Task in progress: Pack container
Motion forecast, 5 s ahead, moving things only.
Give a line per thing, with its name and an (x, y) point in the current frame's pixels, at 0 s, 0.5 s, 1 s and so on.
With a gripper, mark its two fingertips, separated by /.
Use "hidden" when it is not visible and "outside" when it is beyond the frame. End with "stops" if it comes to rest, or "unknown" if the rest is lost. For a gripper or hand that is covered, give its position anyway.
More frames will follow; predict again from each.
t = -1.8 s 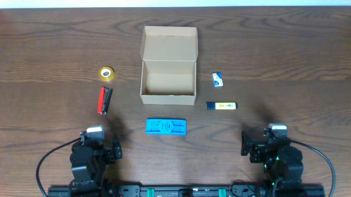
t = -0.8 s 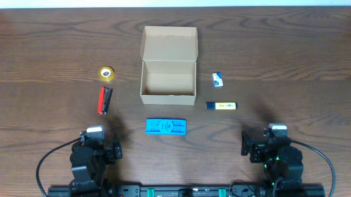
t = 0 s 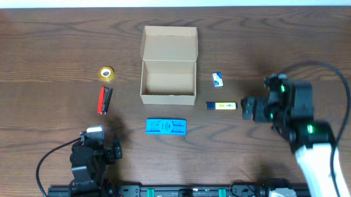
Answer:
small blue and white staples box: (218, 79) (218, 79) (218, 79) (218, 79) (220, 78) (219, 79) (218, 79) hidden hidden (177, 84) (177, 84)
robot's right gripper: (242, 100)/(270, 101) (225, 71)/(252, 70) (213, 76)/(238, 74) (211, 78)/(234, 76) (216, 78)/(226, 76) (215, 77)/(219, 76) (215, 76)/(220, 75) (188, 58)/(193, 56) (171, 79)/(175, 76) (169, 80)/(179, 73) (175, 72)/(199, 54)

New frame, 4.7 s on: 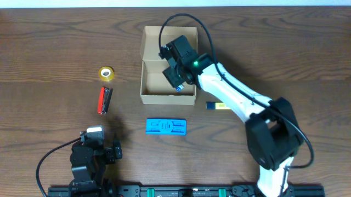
yellow highlighter with dark cap: (222, 106) (222, 106) (222, 106) (222, 106) (222, 106) (223, 106) (216, 101) (196, 89) (177, 77) (168, 85) (164, 95)
robot's right gripper: (167, 75)/(179, 66) (194, 93)/(215, 75) (214, 117)/(230, 99) (216, 113)/(233, 96) (216, 116)/(229, 102) (222, 112)/(226, 110) (222, 91)/(226, 88) (188, 68)/(191, 64) (175, 77)/(177, 73) (171, 81)/(179, 70) (173, 90)/(184, 70)

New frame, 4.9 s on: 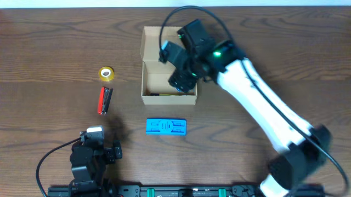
blue rectangular plastic block: (166, 126) (166, 126) (166, 126) (166, 127) (167, 128) (150, 99) (164, 67) (168, 74) (168, 79) (169, 82) (169, 85)
robot's right gripper: (171, 85)/(182, 66) (172, 139)/(175, 114) (170, 142)/(172, 117) (168, 141)/(169, 119) (170, 134)/(171, 124) (149, 106)/(151, 94) (170, 69)/(176, 58) (169, 82)/(174, 72) (167, 84)/(175, 70) (172, 67)/(191, 42) (211, 104)/(238, 83)

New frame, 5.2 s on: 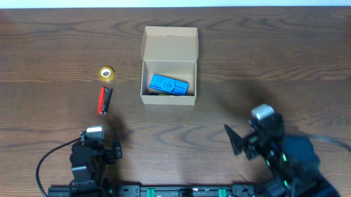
red and black stapler: (105, 101) (105, 101) (105, 101) (105, 101) (105, 101) (105, 101) (105, 99) (104, 95) (103, 91) (100, 82) hidden
robot's left gripper: (88, 136)/(115, 134) (88, 136)/(115, 134) (88, 136)/(115, 134) (80, 131)/(110, 129) (78, 97)/(108, 96) (93, 102)/(118, 101) (95, 100)/(118, 103) (101, 105)/(115, 107) (104, 98)/(109, 99) (112, 64)/(119, 65) (156, 62)/(162, 65)
robot's right gripper: (226, 126)/(255, 111) (235, 141)/(264, 130) (237, 149)/(265, 138) stops

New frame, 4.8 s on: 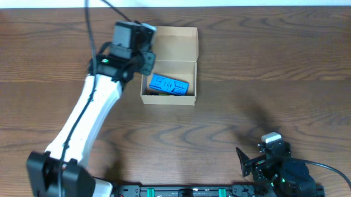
red and black stapler: hidden hidden (166, 84) (157, 86) (153, 86) stops
yellow tape roll: hidden (106, 74) (106, 74) (106, 74) (106, 74) (106, 74) (106, 74) (106, 74) (106, 77) (105, 79) (133, 57)
robot's left gripper: (146, 54)/(152, 57) (168, 73)/(173, 77) (165, 79)/(173, 85) (165, 68)/(177, 77) (99, 54)/(126, 49) (89, 87)/(104, 67) (96, 95)/(106, 74) (96, 89)/(105, 69) (99, 93)/(106, 76) (102, 83)/(103, 80) (129, 60)/(132, 58)

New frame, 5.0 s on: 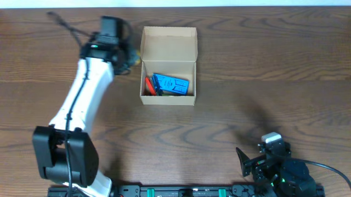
yellow tape roll: (133, 57) (163, 71) (167, 86) stops
robot's left gripper: (129, 60)/(132, 58) (158, 74)/(161, 73) (161, 80)/(171, 79) (156, 73)/(173, 70) (142, 76)/(169, 72) (142, 84)/(169, 80) (125, 80)/(151, 72) (102, 59)/(104, 58) (105, 52)/(105, 52) (125, 54)/(125, 54) (139, 54)/(139, 53)
robot's right gripper: (238, 149)/(266, 138) (238, 149)/(266, 138) (238, 149)/(266, 138) (238, 149)/(266, 138) (238, 149)/(266, 138) (238, 142)/(267, 132) (226, 108)/(257, 99) (221, 50)/(221, 50) (227, 52)/(227, 52) (212, 57)/(212, 57) (204, 57)/(204, 57)

